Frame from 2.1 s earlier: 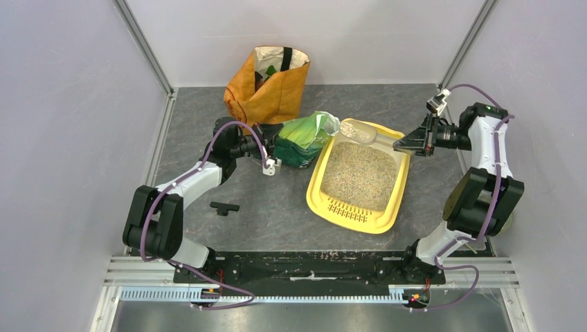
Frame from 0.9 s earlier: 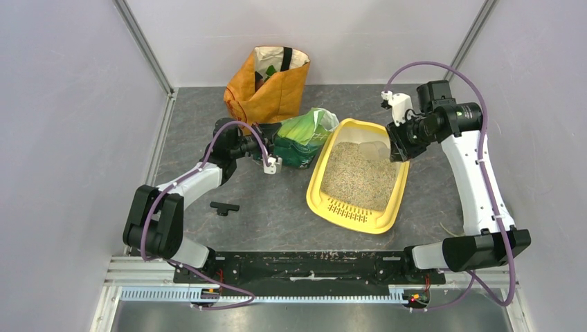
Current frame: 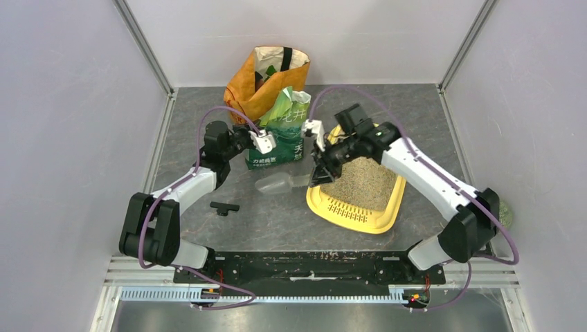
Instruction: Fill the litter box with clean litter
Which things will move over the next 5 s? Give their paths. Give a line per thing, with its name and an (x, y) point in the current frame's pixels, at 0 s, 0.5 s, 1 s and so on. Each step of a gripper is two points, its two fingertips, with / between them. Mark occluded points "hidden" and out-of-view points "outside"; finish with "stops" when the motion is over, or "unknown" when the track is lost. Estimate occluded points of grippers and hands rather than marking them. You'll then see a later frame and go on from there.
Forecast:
green litter bag: (278, 131) (276, 131) (275, 131) (274, 132) (272, 135) (271, 138) (268, 141) (261, 143) (258, 144) (258, 147) (262, 150)
clear plastic scoop: (284, 183) (281, 185) (278, 188) (276, 190) (273, 192) stops
robot's left gripper: (260, 120)/(260, 120) (256, 119)/(256, 119) (254, 119)/(254, 119) (257, 123)/(257, 123) (259, 130)/(259, 130) (248, 106)/(258, 127) (253, 104)/(265, 122) (249, 122)/(249, 122) (247, 125)/(247, 125) (245, 125)/(245, 125) (238, 148)/(236, 169)
robot's right gripper: (310, 183)/(311, 179) (287, 195)/(288, 190) (280, 196)/(288, 176) (311, 128)/(323, 110) (307, 119)/(314, 103) (305, 118)/(305, 118) (298, 122)/(298, 122) (310, 118)/(315, 103) (289, 133)/(291, 114) (284, 130)/(284, 130) (290, 129)/(290, 129)

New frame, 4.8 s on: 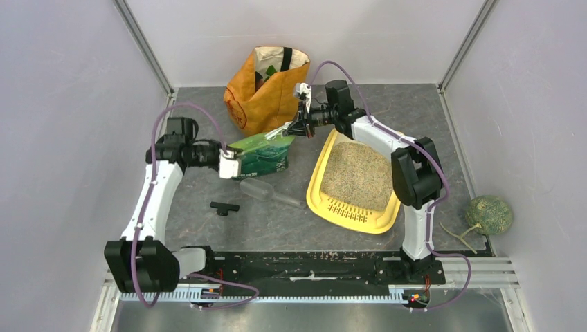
green litter bag: (260, 154) (265, 143) (267, 141) (269, 140) (271, 145) (272, 148) (272, 148) (271, 150) (271, 150) (269, 150) (264, 148)
robot's left gripper: (242, 151)/(242, 153) (222, 115)/(233, 139) (231, 99)/(243, 119) (252, 121)/(255, 144) (255, 129)/(255, 139) (254, 137)/(254, 137) (254, 137)/(254, 137) (254, 137)/(254, 137) (254, 132)/(254, 142) (266, 129)/(266, 135) (256, 127)/(256, 127)
robot's right gripper: (285, 132)/(285, 132) (294, 127)/(294, 127) (294, 130)/(294, 130) (294, 131)/(294, 131) (295, 132)/(295, 130) (302, 123)/(302, 123) (313, 124)/(314, 114) (288, 139)/(286, 128) (292, 134)/(292, 134) (290, 132)/(290, 132) (284, 124)/(284, 124)

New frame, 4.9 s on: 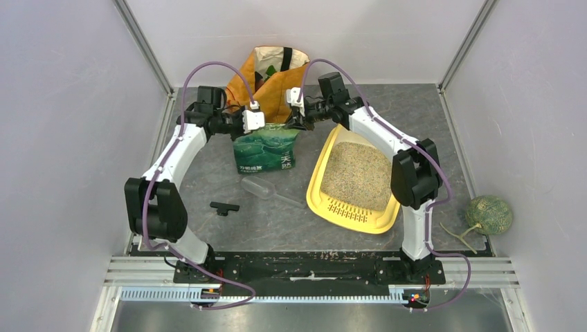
black bag clip: (225, 208) (225, 208) (225, 208) (225, 208) (225, 208) hidden hidden hidden hidden (285, 157) (287, 153)
robot's left gripper: (258, 128)/(258, 128) (254, 123)/(254, 123) (247, 115)/(251, 128) (207, 126)/(220, 148) (213, 199)/(217, 220) (217, 205)/(219, 223) (222, 203)/(222, 206) (224, 194)/(224, 194) (242, 165)/(242, 165) (273, 159)/(273, 159) (282, 155)/(282, 155)
robot's right gripper: (285, 126)/(285, 125) (282, 119)/(282, 119) (282, 124)/(282, 114) (282, 127)/(284, 105) (286, 129)/(289, 108) (293, 133)/(298, 111) (295, 135)/(300, 114) (300, 137)/(306, 116) (302, 155)/(301, 133) (296, 168)/(292, 148) (293, 156)/(293, 155)

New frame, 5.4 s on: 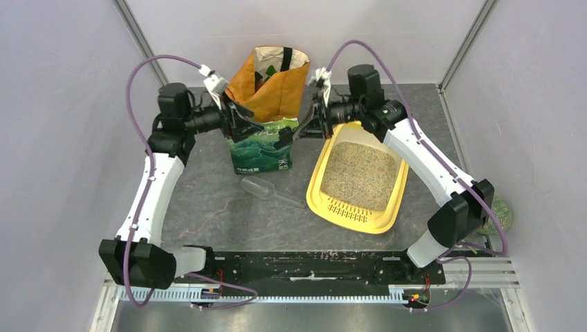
black bag clip: (285, 138) (283, 90) (285, 85) (290, 97) (296, 129) (296, 138) (296, 138) (297, 138) (309, 108) (296, 118) (284, 125)
robot's left gripper: (257, 115)/(265, 127) (265, 102)/(273, 114) (273, 82)/(277, 87) (280, 94)/(280, 94) (285, 133)/(285, 133) (286, 141)/(286, 141) (287, 139)/(287, 139) (270, 123)/(274, 140) (249, 109)/(253, 125) (249, 122)/(251, 134) (250, 132)/(250, 132)
robot's right gripper: (294, 135)/(294, 135) (293, 90)/(293, 89) (293, 84)/(293, 84) (300, 89)/(299, 84) (317, 126)/(318, 108) (306, 149)/(306, 130) (298, 139)/(298, 129) (301, 131)/(301, 131) (311, 103)/(311, 103) (297, 114)/(297, 114) (280, 122)/(280, 122)

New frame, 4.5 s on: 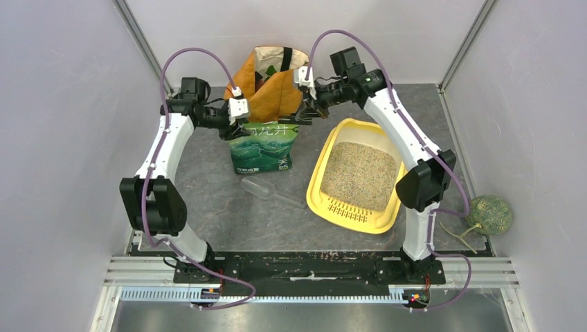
black bag clip: (295, 119) (283, 126) (278, 127) (278, 127) (280, 128) stops
robot's left gripper: (250, 124)/(251, 134) (250, 132)/(250, 132) (250, 133)/(250, 133) (250, 133)/(250, 133) (250, 133)/(250, 133) (250, 133)/(250, 133) (250, 133)/(250, 133) (249, 133)/(249, 133) (247, 118)/(249, 133) (224, 66)/(241, 83) (212, 94)/(234, 98)
robot's right gripper: (296, 115)/(296, 115) (280, 123)/(280, 123) (275, 126)/(275, 126) (275, 125)/(275, 125) (281, 124)/(281, 124) (283, 126)/(283, 126) (284, 130)/(282, 122) (283, 136)/(280, 112) (283, 120)/(286, 95) (316, 85)/(331, 67) (377, 108)/(400, 104)

